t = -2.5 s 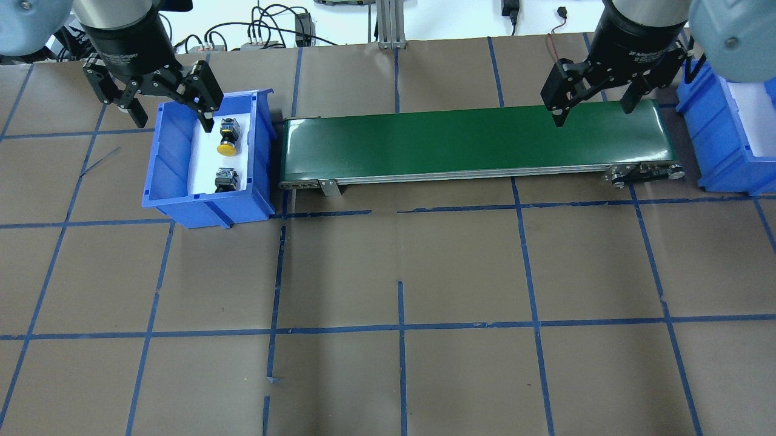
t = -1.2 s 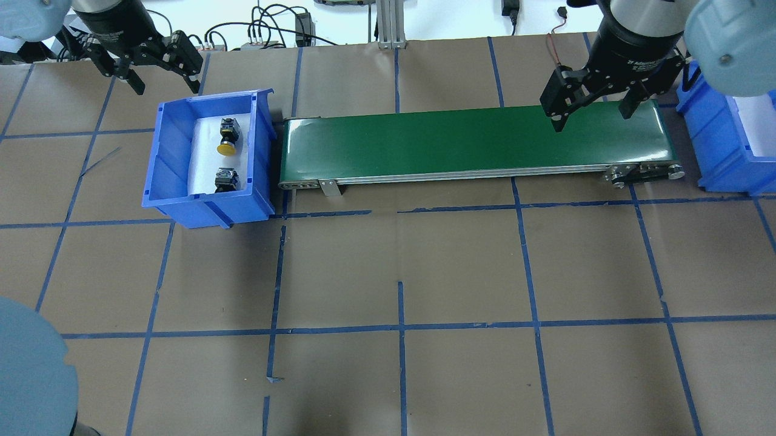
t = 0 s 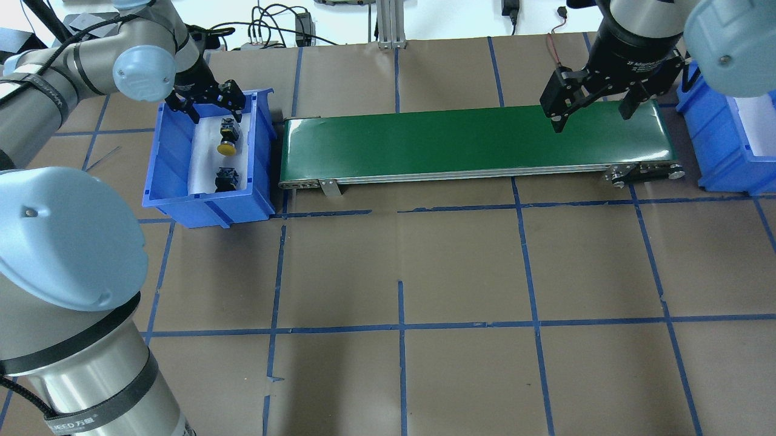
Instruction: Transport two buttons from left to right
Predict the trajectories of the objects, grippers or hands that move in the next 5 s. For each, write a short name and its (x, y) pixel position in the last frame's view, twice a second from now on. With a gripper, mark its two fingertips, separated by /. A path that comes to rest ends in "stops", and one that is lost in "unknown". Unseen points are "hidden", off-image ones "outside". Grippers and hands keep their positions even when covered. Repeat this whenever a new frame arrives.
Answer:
yellow push button: (228, 137) (228, 137) (227, 136) (211, 122) (194, 103) (261, 98) (317, 118) (333, 134) (339, 134) (346, 133) (352, 133)
robot's left gripper: (199, 120)/(238, 118) (209, 126)/(246, 125) (218, 130)/(238, 130) (211, 117)/(225, 117) (187, 91)/(204, 90) (254, 88)/(272, 85) (313, 109)/(328, 107) (313, 118)/(336, 115) (254, 94)/(301, 90) (176, 93)/(222, 91) (173, 127)/(217, 126)

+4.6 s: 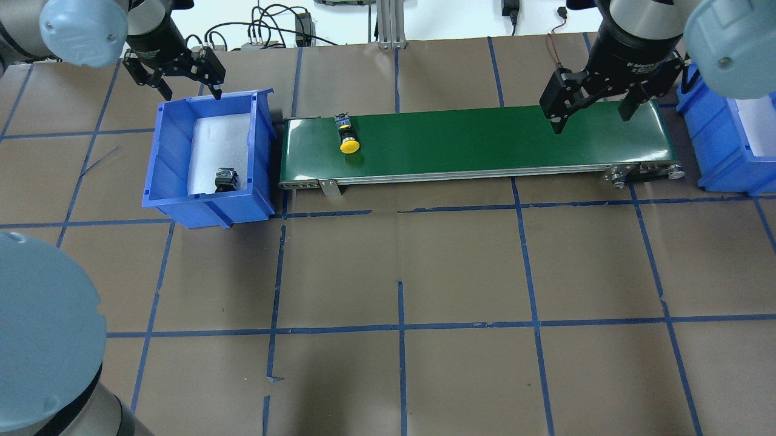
yellow push button: (347, 133) (353, 133) (358, 133) (364, 132) (369, 132) (375, 132) (382, 132) (387, 131) (393, 131) (399, 131) (405, 130)
red push button: (226, 182) (226, 182) (226, 182) (226, 182) (226, 182) (226, 182) (223, 181) (208, 171) (188, 153) (197, 116) (250, 111)
robot's left gripper: (172, 97)/(218, 96) (176, 131)/(219, 131) (187, 149)/(226, 148) (200, 168)/(232, 166) (206, 177)/(237, 175) (209, 181)/(239, 179) (216, 181)/(234, 180) (204, 166)/(222, 165) (182, 146)/(203, 145) (191, 102)/(215, 101) (245, 102)/(267, 101)
robot's right gripper: (557, 129)/(619, 117) (550, 127)/(612, 121) (546, 128)/(609, 123) (544, 130)/(607, 124) (537, 139)/(598, 134) (516, 135)/(574, 128) (481, 127)/(535, 122) (451, 126)/(501, 124) (416, 114)/(463, 113) (395, 110)/(439, 106) (395, 110)/(438, 106)

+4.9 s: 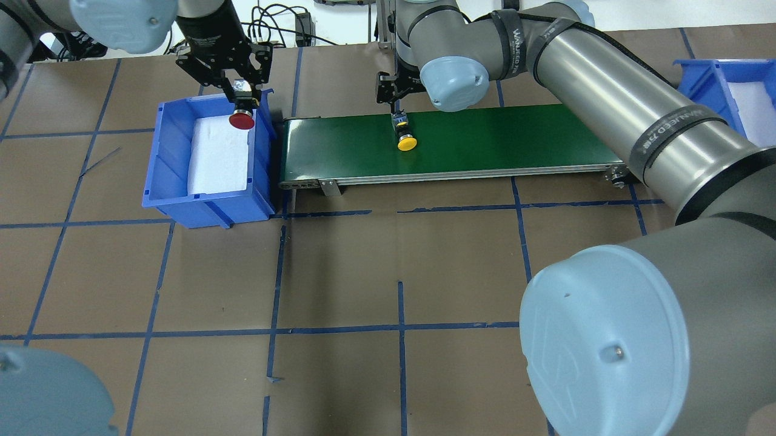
yellow push button: (404, 131) (409, 130) (414, 130) (419, 130) (458, 114) (543, 99) (646, 98) (741, 109) hidden hidden hidden
red push button: (242, 107) (268, 122) (284, 126) (300, 128) (317, 139) (344, 145) (356, 147) (361, 146) (367, 146) (373, 145) (379, 145)
robot's left gripper: (234, 98)/(256, 97) (261, 114)/(281, 113) (273, 121)/(292, 120) (294, 123)/(312, 122) (293, 122)/(319, 121) (261, 106)/(306, 103) (221, 93)/(273, 88) (179, 103)/(238, 97) (173, 119)/(232, 113) stops
robot's right gripper: (395, 109)/(438, 105) (394, 113)/(436, 109) (396, 117)/(434, 113) (408, 117)/(424, 115) (441, 102)/(456, 99) (522, 85)/(537, 81) (620, 81)/(635, 75) (715, 99)/(730, 92) outside outside outside

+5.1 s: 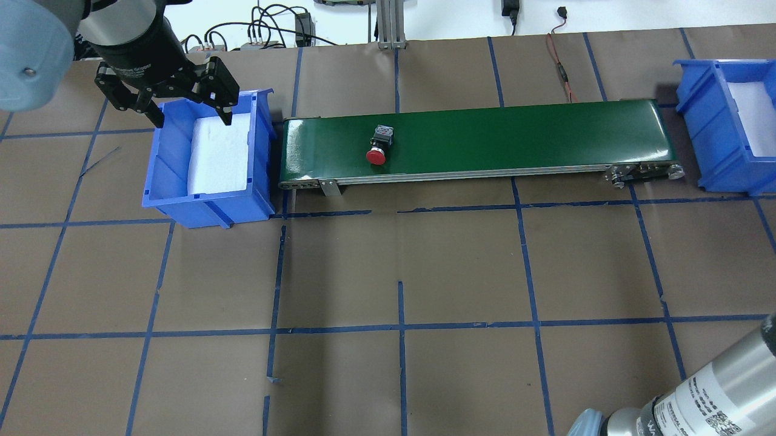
red push button: (381, 145) (387, 144) (393, 144) (399, 144) (406, 143) (414, 143) (420, 143) (426, 142) (434, 142) (439, 142) (446, 141)
robot's left gripper: (166, 123)/(228, 120) (162, 132)/(226, 129) (156, 125)/(222, 119) (156, 131)/(221, 124) stops
robot's right gripper: outside outside (775, 119)/outside (762, 109)/outside (746, 118)/(760, 114) (736, 127)/(750, 123) (734, 122)/(760, 113) (757, 100)/outside (683, 73)/(713, 63) (583, 84)/(616, 83) (522, 105)/(556, 111)

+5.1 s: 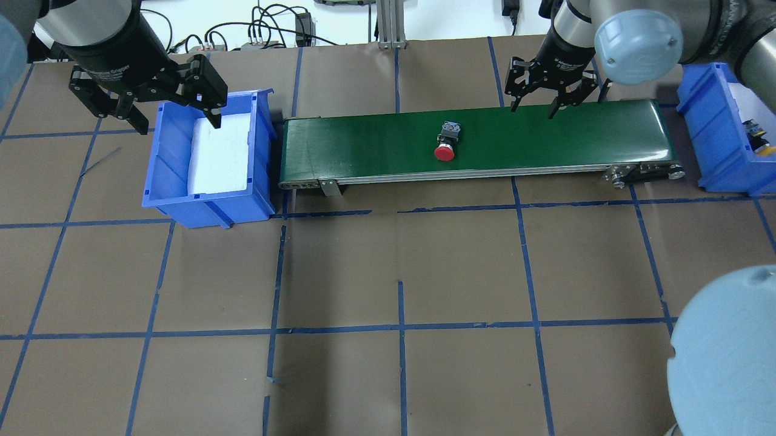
red push button: (447, 140) (454, 140) (461, 140) (467, 140) (474, 139) (480, 139) (502, 137) (594, 122) (686, 107) (774, 87) hidden
robot's right gripper: (515, 109)/(548, 115) (497, 118)/(532, 125) (481, 115)/(516, 119) (474, 114)/(508, 118) (467, 115)/(502, 119) (468, 122)/(502, 125) (480, 132)/(502, 133) (542, 111)/(561, 110) (660, 94)/(680, 89) (770, 83)/outside outside

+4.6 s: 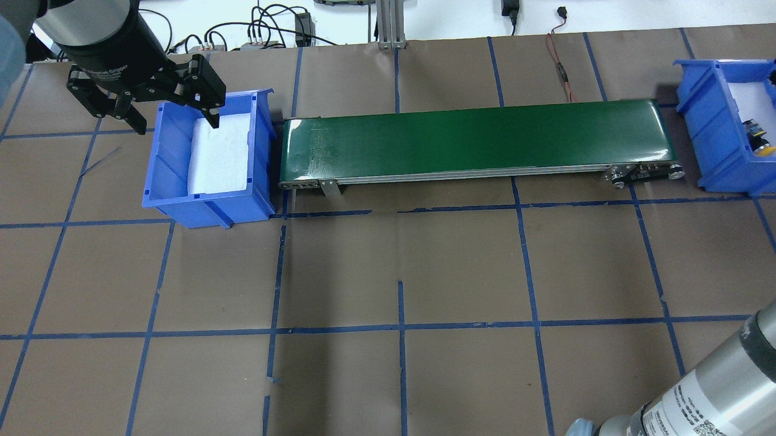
robot's right gripper: outside outside (761, 79)/outside (740, 84)/(756, 79) (729, 89)/(745, 84) (728, 90)/(744, 85) (728, 88)/(747, 82) (743, 70)/(763, 63) (732, 30)/(755, 19) (625, 22)/(657, 12) (543, 66)/(601, 60)

